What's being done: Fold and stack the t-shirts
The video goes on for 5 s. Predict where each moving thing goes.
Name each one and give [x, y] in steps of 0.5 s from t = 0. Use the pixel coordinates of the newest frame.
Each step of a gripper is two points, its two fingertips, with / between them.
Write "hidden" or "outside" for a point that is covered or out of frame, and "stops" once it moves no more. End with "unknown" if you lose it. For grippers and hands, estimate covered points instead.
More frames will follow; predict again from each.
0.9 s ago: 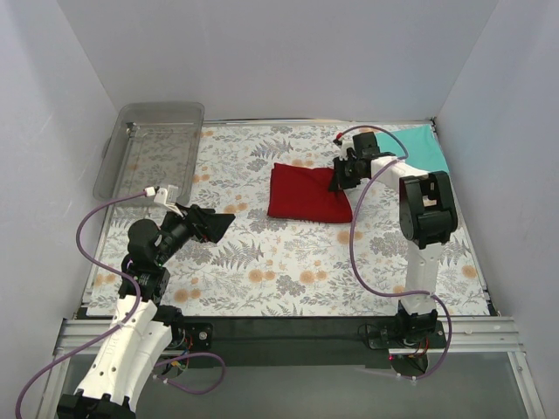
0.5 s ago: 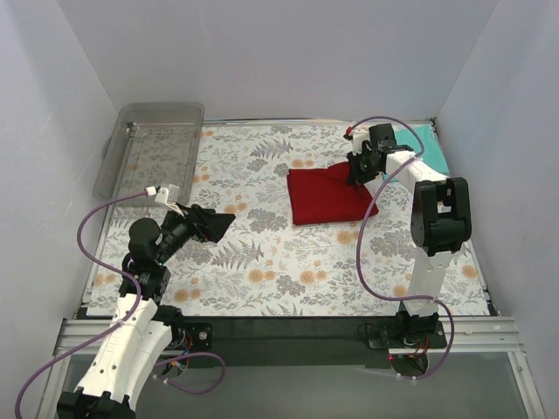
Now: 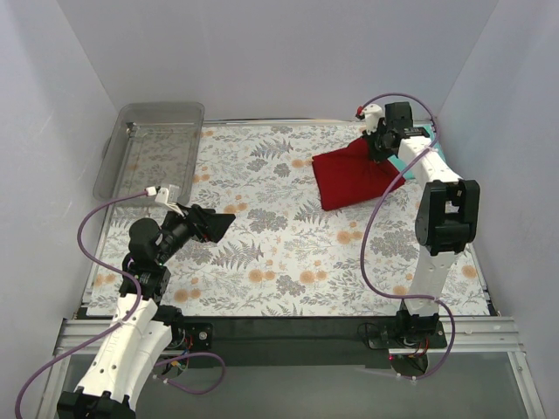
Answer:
folded red t-shirt: [355, 175] [376, 153] [387, 152] [393, 149] [398, 144] [401, 139] [404, 136] [401, 141] [402, 146] [405, 151] [407, 151]
robot's right gripper: [370, 157]/[372, 156] [390, 132]/[393, 130] [401, 128]/[403, 126] [414, 126]/[416, 124] [404, 126]/[406, 125] [406, 121]/[408, 119] [416, 117]/[418, 116] [413, 120]/[415, 119] [413, 132]/[415, 131] [413, 135]/[425, 126] [417, 138]/[436, 128]

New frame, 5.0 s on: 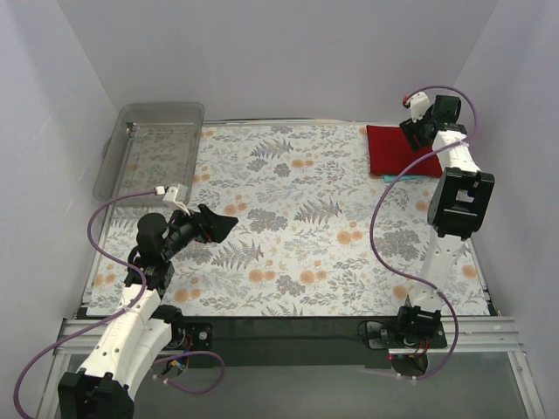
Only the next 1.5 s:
robot's left gripper: [217, 216]/[237, 218] [219, 215]/[238, 217] [219, 214]/[238, 217] [201, 204]/[227, 205]
robot's right gripper: [413, 143]/[430, 132] [384, 161]/[389, 159] [381, 186]/[388, 182] [401, 204]/[436, 190]

